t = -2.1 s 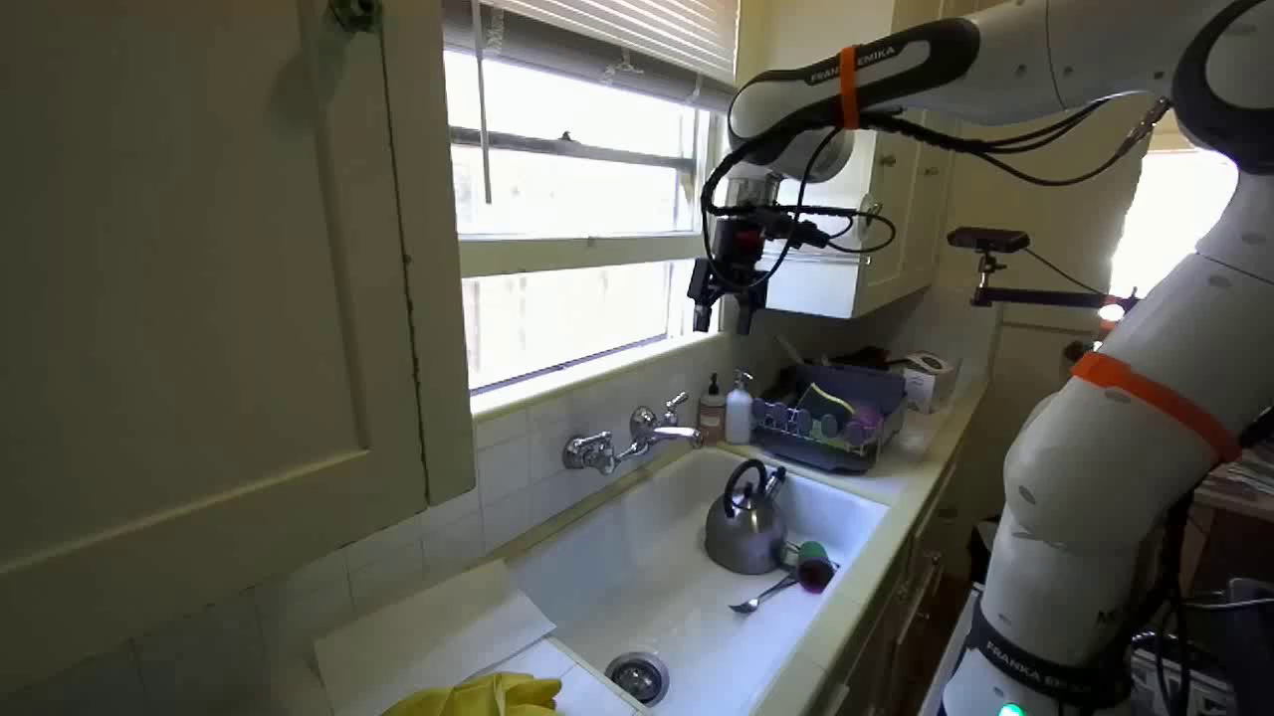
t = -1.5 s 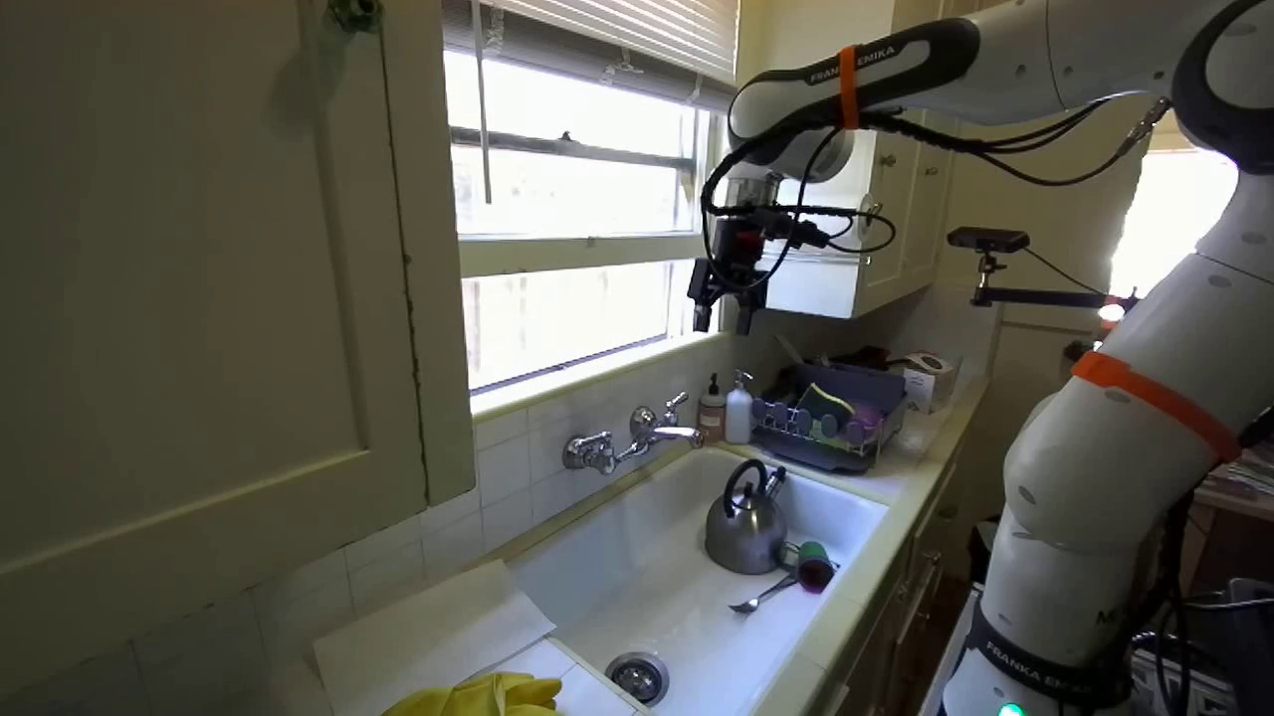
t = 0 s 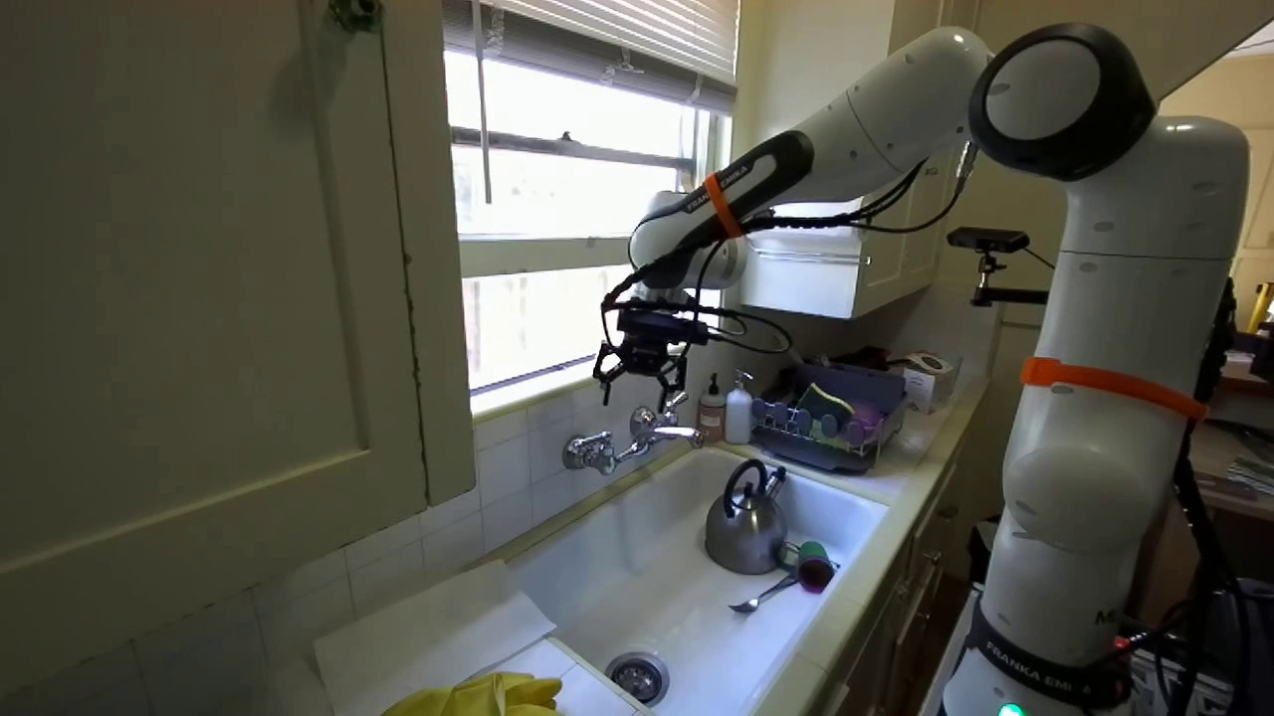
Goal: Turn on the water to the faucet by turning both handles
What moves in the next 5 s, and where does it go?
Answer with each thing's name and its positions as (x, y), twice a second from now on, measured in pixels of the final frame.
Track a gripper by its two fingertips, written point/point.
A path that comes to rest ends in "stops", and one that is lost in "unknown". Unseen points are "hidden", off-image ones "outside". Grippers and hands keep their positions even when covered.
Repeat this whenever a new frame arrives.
gripper: (659, 411)/(609, 404) (635, 424)/(588, 409) (614, 441)/(570, 425) (604, 449)/(562, 432) (592, 456)/(567, 446) (586, 461)/(578, 459) (584, 464)/(584, 464) (588, 466)/(588, 466) (596, 467)/(596, 467) (613, 467)/(613, 467) (615, 465)/(613, 465)

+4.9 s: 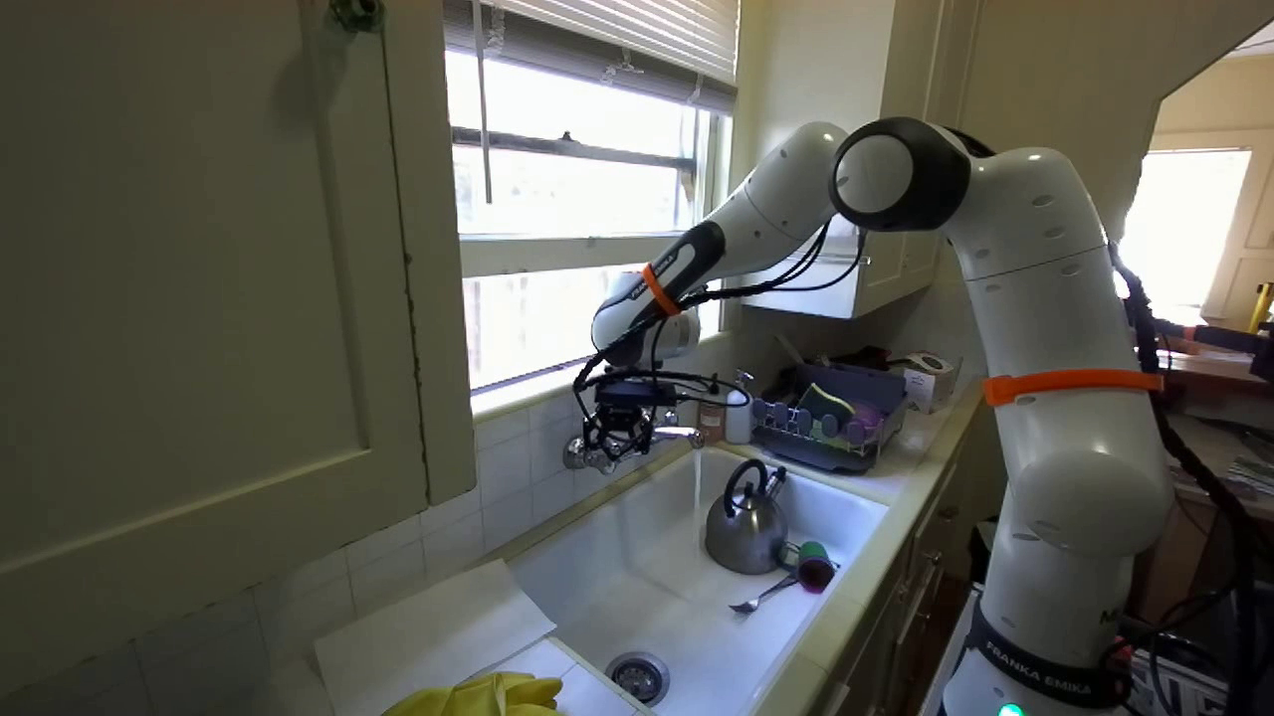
gripper: (614, 467)/(614, 467) (633, 454)/(607, 454) (651, 438)/(606, 438) (670, 416)/(626, 416) (668, 419)/(623, 419) (673, 406)/(633, 412) (698, 387)/(672, 400) (710, 387)/(699, 403) (707, 387)/(697, 404) (698, 384)/(698, 403) (690, 384)/(704, 403)

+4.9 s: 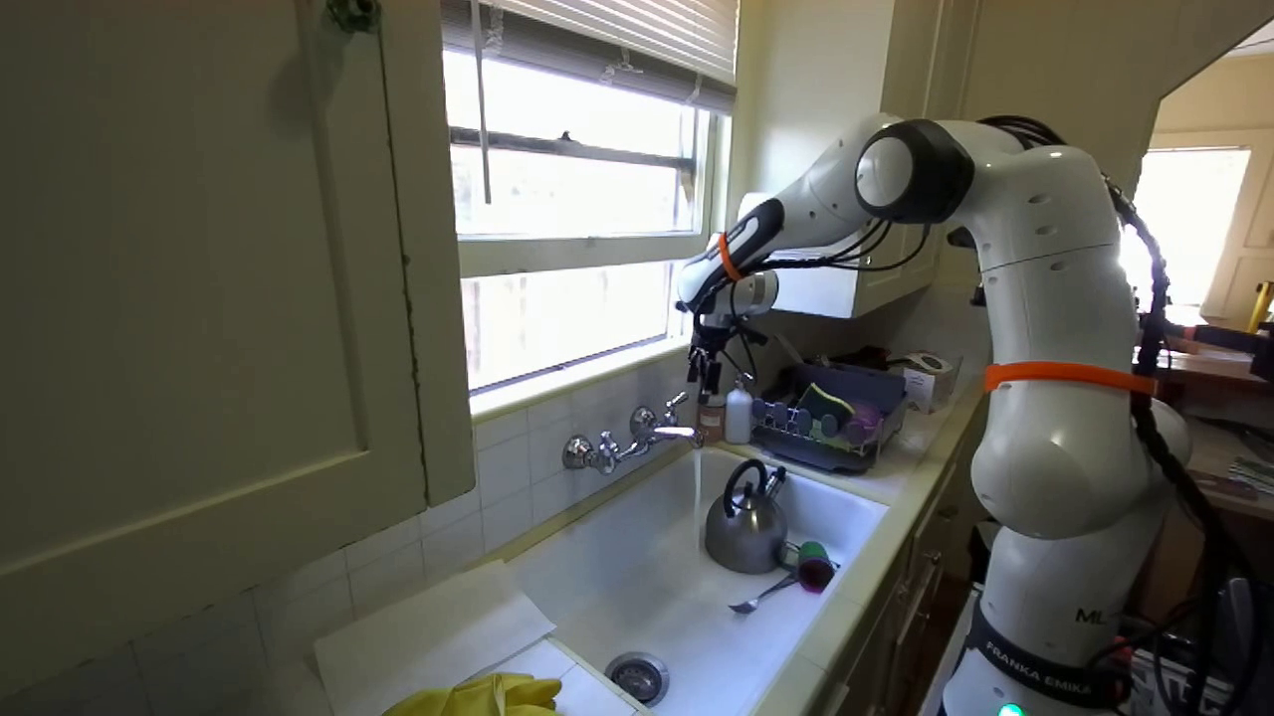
gripper: (693, 383)/(703, 403) (682, 387)/(699, 407) (673, 391)/(690, 410) (675, 402)/(682, 410) (677, 405)/(684, 410) (682, 407)/(686, 412) (686, 409)/(688, 413) (687, 409)/(688, 414) (688, 410)/(688, 414) (691, 401)/(690, 415) (697, 387)/(695, 406)

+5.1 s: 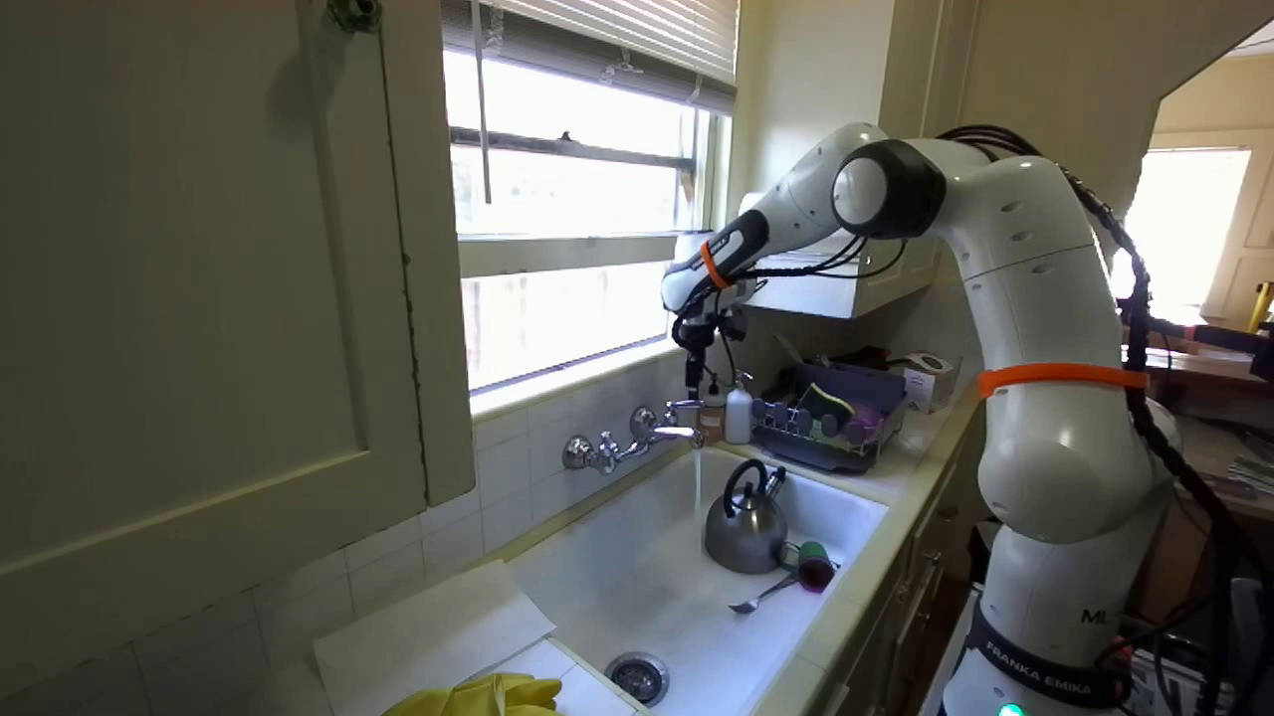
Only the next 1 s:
gripper: (699, 381)/(695, 400) (699, 359)/(688, 377) (692, 353)/(675, 369)

